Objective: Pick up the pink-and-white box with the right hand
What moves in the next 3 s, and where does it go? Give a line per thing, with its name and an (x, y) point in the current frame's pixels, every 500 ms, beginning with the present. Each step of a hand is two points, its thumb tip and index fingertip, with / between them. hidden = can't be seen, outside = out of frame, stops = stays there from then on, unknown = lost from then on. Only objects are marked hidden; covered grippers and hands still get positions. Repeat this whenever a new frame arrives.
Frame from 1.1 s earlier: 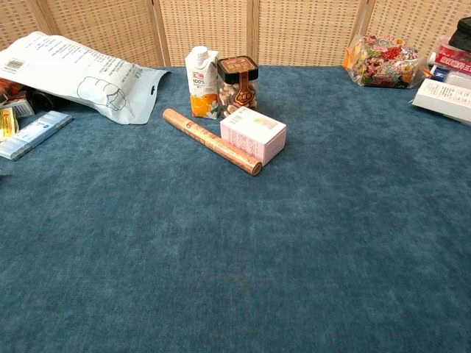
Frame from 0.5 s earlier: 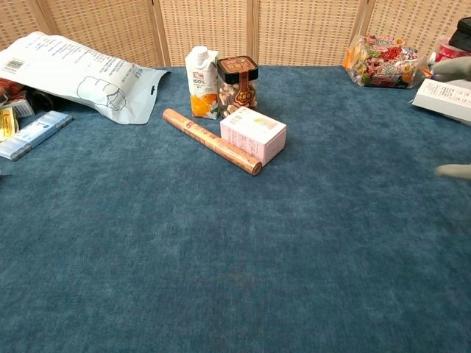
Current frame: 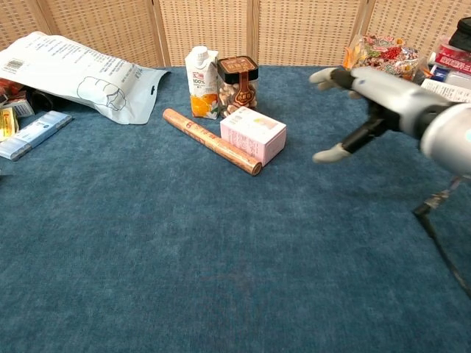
pink-and-white box: (253, 136) (253, 136) (253, 136) (254, 135) (261, 121) (286, 72) (295, 18)
right robot hand: (314, 158)/(311, 79) (269, 157)/(272, 94) (257, 152)/(265, 94) (255, 151)/(266, 96) (262, 137)/(275, 93) (285, 91)/(303, 48) (296, 31)/(317, 8)

